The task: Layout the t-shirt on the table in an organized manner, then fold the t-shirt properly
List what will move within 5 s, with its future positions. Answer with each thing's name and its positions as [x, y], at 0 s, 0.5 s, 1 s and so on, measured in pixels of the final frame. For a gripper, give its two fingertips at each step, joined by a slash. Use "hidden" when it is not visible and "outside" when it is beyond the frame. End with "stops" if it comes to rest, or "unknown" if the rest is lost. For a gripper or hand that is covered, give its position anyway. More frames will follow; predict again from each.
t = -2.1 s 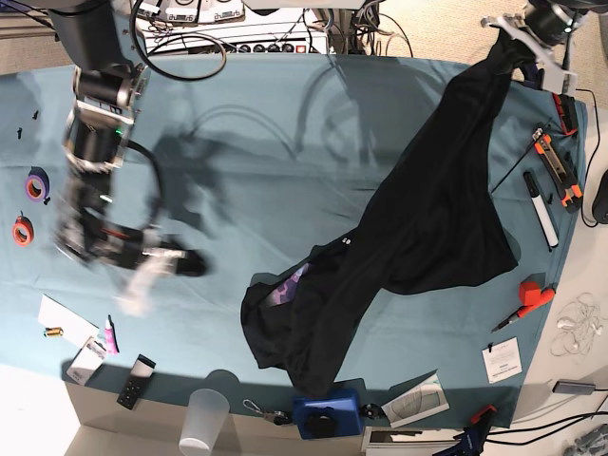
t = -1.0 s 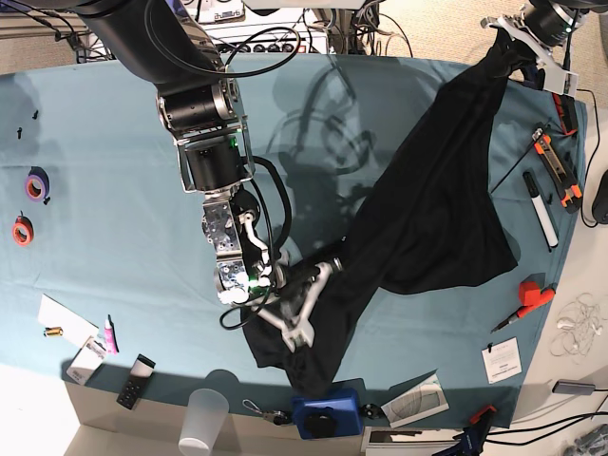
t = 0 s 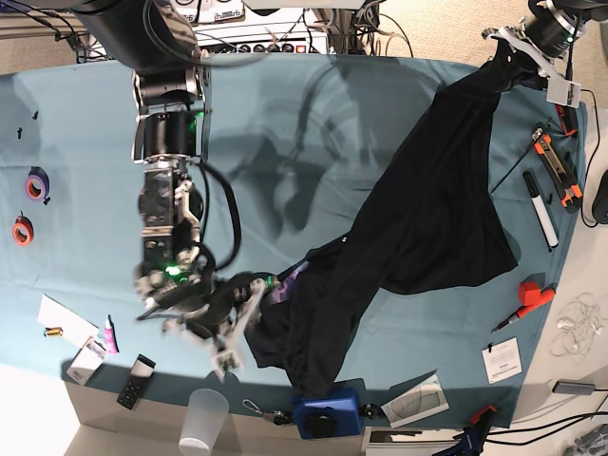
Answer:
black t-shirt: [399, 237] [401, 237] [397, 236] [358, 224] [305, 193] [284, 175] [280, 166] stops
robot's right gripper: [259, 310]/[239, 318] [316, 285]/[299, 289] [310, 286]/[309, 286] [209, 303]/[207, 304] [154, 178]/[152, 179] [102, 165]/[100, 166] [95, 180]/[80, 184] [197, 274]/[183, 281] [262, 259]/[250, 267] [246, 246]/[234, 254] [231, 250]/[219, 258]

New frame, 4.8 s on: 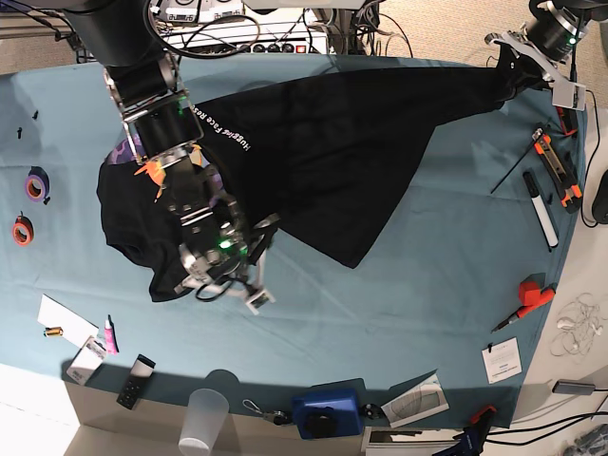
black t-shirt: [281, 163] [281, 163] [281, 163] [281, 163] [281, 168] [281, 192] [280, 217] [290, 245] [309, 359] [299, 346] [301, 318]
robot's left gripper: [501, 102]/[500, 102] [501, 102]/[500, 102] [501, 102]/[500, 102] [501, 102]/[500, 102] [501, 102]/[500, 102] [503, 104]/[501, 104] [525, 174]/[524, 174] [484, 287]/[482, 286] outside [503, 411]/[502, 411] [488, 297]/[487, 297]
robot's right gripper: [233, 245]/[221, 253] [243, 248]/[219, 264] [283, 242]/[258, 257] [280, 219]/[255, 234] [256, 234]/[254, 235] [253, 342]/[252, 343] [205, 411]/[203, 411] [207, 427]/[205, 427] outside outside [127, 346]/[125, 346]

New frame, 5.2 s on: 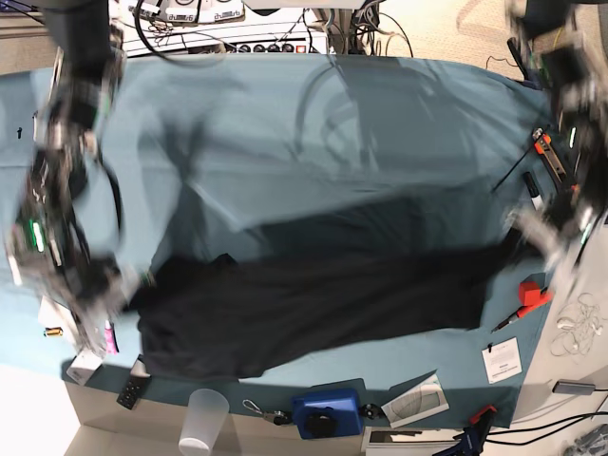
black t-shirt: [304, 306] [300, 246] [297, 204] [300, 186] [313, 165] [315, 160] stops
thin black rod: [515, 165] [515, 165] [515, 165] [515, 165] hidden hidden hidden [528, 144] stops
robot's left gripper: [503, 264]/[502, 264] [501, 162]/[500, 162] [496, 115]/[495, 115] [516, 111]/[515, 111] [545, 116]/[543, 116] [556, 132]/[538, 129] [561, 143]/[542, 139] [568, 110]/[548, 106] [580, 114]/[561, 113] [581, 125]/[558, 123] [562, 109]/[542, 109]
robot's right gripper: [123, 296]/[121, 296] [116, 154]/[114, 155] [108, 89]/[107, 90] [115, 52]/[113, 53] [106, 52]/[104, 53] [96, 42]/[82, 49] [63, 60]/[47, 65] [63, 62]/[48, 65] [86, 64]/[74, 64] [100, 71]/[89, 72] [99, 74]/[89, 74]

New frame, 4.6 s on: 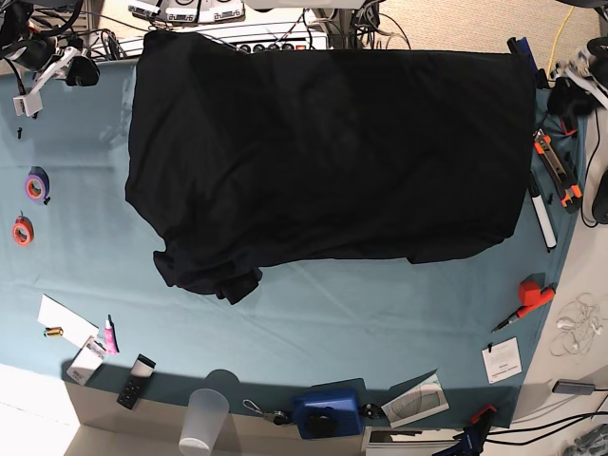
robot's left gripper: [580, 118]/[558, 117] [562, 109]/[542, 109] [573, 131]/[553, 128] [556, 104]/[535, 98] [523, 93]/[501, 86] [523, 85]/[521, 85] [548, 123]/[547, 123] [551, 131]/[550, 131] stops
robot's right gripper: [100, 71]/[89, 72] [99, 74]/[89, 74] [99, 77]/[89, 77] [102, 76]/[91, 77] [139, 79]/[128, 81] [128, 101]/[128, 102] [102, 129]/[102, 129] [85, 179]/[85, 179] [104, 133]/[98, 135] [128, 76]/[112, 81] [163, 41]/[146, 50]

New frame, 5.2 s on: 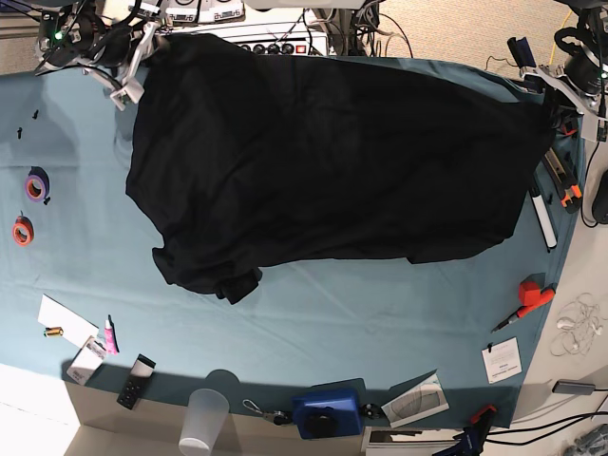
black t-shirt: [315, 163] [315, 171] [309, 192] [306, 202] stops
robot's left gripper: [551, 131]/[550, 131] [551, 131]/[550, 130] [557, 157]/[556, 157] [525, 180]/[523, 180] [528, 202]/[526, 202] [544, 214]/[519, 214] outside [606, 136]/[586, 138] [606, 137]/[586, 140] [546, 152]/[523, 148] [539, 172]/[517, 176]
robot's right gripper: [166, 49]/[162, 51] [138, 96]/[137, 96] [108, 125]/[107, 125] [105, 152]/[104, 152] [143, 176]/[142, 176] [147, 187]/[134, 192] [83, 157]/[71, 159] [129, 137]/[119, 136] [148, 153]/[135, 153] [142, 171]/[129, 170] [143, 168]/[130, 167]

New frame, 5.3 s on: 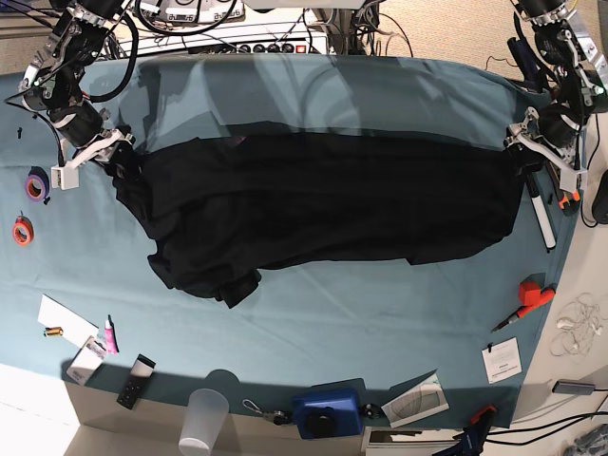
black t-shirt: [306, 205] [296, 204] [288, 191] [280, 177] [274, 168] [271, 165] [268, 162] stops
thin black rod: hidden [499, 129] [498, 123] [498, 118] stops
robot's left gripper: [531, 170]/[510, 175] [510, 165]/[508, 165] [503, 148]/[501, 148] [501, 128]/[499, 128] [503, 122]/[502, 122] [513, 120]/[497, 119] [527, 151]/[511, 145] [469, 202]/[448, 185] [428, 213]/[409, 189] [427, 216]/[407, 194] [419, 207]/[409, 195]
robot's right gripper: [143, 168]/[131, 167] [109, 165]/[108, 165] [86, 127]/[85, 127] [84, 96]/[83, 96] [66, 83]/[66, 83] [55, 80]/[49, 78] [7, 137]/[2, 135] [58, 167]/[52, 168] [113, 202]/[106, 204] [161, 179]/[153, 182] [178, 177]/[171, 180]

